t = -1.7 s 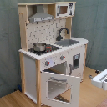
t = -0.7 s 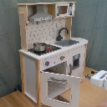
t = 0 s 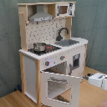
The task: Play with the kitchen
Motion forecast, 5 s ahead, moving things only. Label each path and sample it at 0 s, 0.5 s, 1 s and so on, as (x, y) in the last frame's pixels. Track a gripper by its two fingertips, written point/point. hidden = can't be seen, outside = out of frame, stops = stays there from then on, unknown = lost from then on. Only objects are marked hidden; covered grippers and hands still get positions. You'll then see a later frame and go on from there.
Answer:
white robot gripper: (84, 77)/(88, 75) (82, 77)/(86, 77) (80, 78)/(83, 79) (78, 79)/(81, 82) (76, 81)/(79, 85) (74, 82)/(77, 88) (73, 83)/(76, 90) (72, 81)/(75, 90) (73, 83)/(75, 92) (74, 84)/(76, 94) (74, 84)/(75, 94)

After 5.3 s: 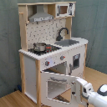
white oven door with window: (60, 91) (61, 90) (60, 88) (58, 86) (57, 84) (55, 82) (54, 82) stops
white robot gripper: (73, 83)/(73, 93) (73, 80)/(73, 90) (71, 77)/(71, 87) (69, 73)/(68, 83) (66, 70)/(65, 79) (64, 67)/(63, 76) (67, 66)/(66, 75) (69, 67)/(70, 76) (71, 68)/(72, 77) (72, 68)/(74, 76) (72, 67)/(74, 74)

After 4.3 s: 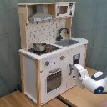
white robot gripper: (73, 68)/(74, 77) (72, 67)/(74, 75) (71, 66)/(74, 72) (71, 65)/(75, 71) (70, 64)/(75, 69) (70, 65)/(75, 67) (70, 65)/(76, 66) (72, 61)/(77, 61) (71, 58)/(76, 59) (70, 57)/(75, 57) (68, 55)/(74, 56)

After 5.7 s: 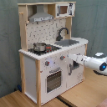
white robot gripper: (68, 56)/(73, 56) (67, 56)/(73, 56) (66, 57)/(71, 56) (64, 57)/(70, 57) (63, 57)/(68, 57) (61, 57)/(66, 57) (60, 57)/(65, 57) (60, 58)/(65, 57) (60, 58)/(64, 57) (60, 59)/(64, 57) (61, 59)/(64, 57)

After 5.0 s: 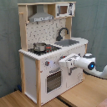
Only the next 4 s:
white robot gripper: (61, 59)/(64, 57) (61, 60)/(64, 56) (60, 61)/(65, 55) (60, 60)/(65, 55) (60, 58)/(66, 55) (61, 59)/(67, 55) (64, 60)/(70, 57) (66, 63)/(72, 60) (68, 65)/(75, 62)

